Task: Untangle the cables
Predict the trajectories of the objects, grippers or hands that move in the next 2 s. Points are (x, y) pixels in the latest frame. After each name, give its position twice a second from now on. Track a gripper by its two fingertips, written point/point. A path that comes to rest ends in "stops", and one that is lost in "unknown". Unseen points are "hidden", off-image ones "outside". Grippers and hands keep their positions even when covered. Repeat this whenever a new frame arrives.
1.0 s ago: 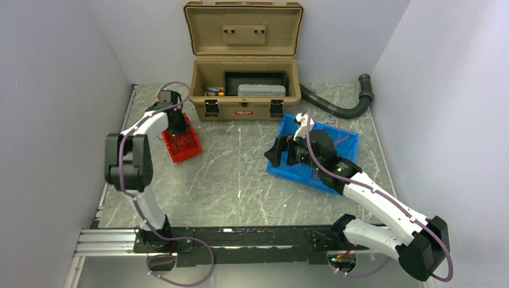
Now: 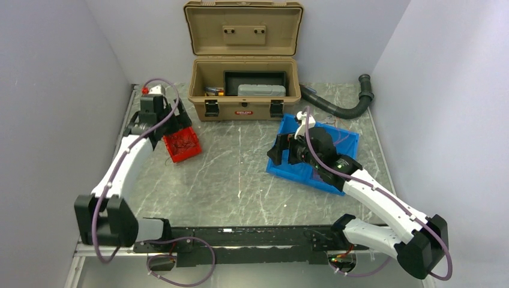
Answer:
robot's left gripper: (169, 129)/(190, 121) (180, 151)/(200, 147) (173, 156)/(195, 155) (160, 149)/(184, 148) (153, 152)/(176, 148)
robot's right gripper: (269, 152)/(289, 148) (280, 143)/(302, 142) (304, 144)/(328, 146) (315, 140)/(338, 144) (322, 136)/(345, 141)

